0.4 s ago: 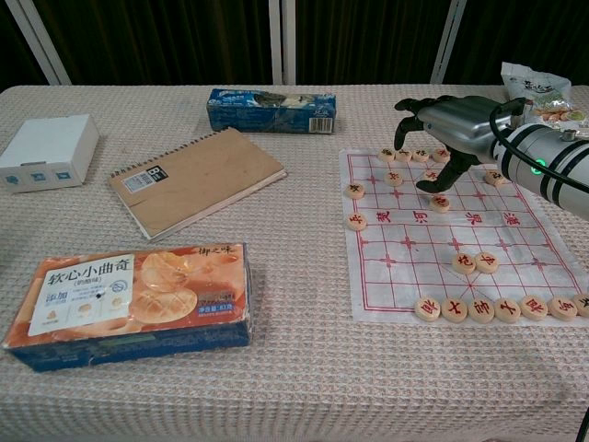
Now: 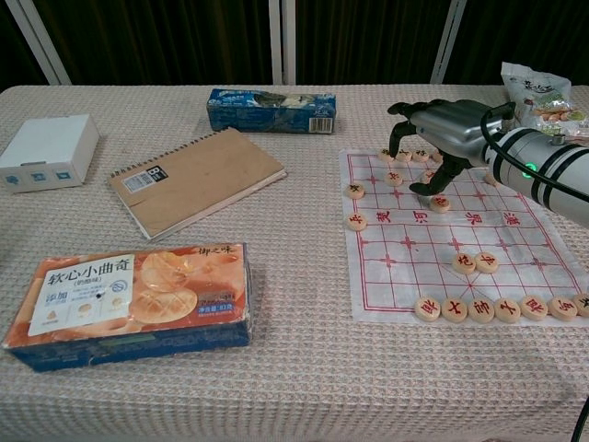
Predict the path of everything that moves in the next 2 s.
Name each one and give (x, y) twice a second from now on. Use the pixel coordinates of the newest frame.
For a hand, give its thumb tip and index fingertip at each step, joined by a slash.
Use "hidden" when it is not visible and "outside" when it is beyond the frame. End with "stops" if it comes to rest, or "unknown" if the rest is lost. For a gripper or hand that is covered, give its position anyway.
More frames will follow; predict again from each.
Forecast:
round wooden xiangqi piece with red character: (394, 179) (394, 179) (393, 175) (392, 166) (390, 165)
five-fingered robot hand: (411, 187)/(392, 157) (394, 189)/(383, 169) (392, 183)/(384, 169) (390, 174)/(384, 160) (386, 171)/(376, 154)

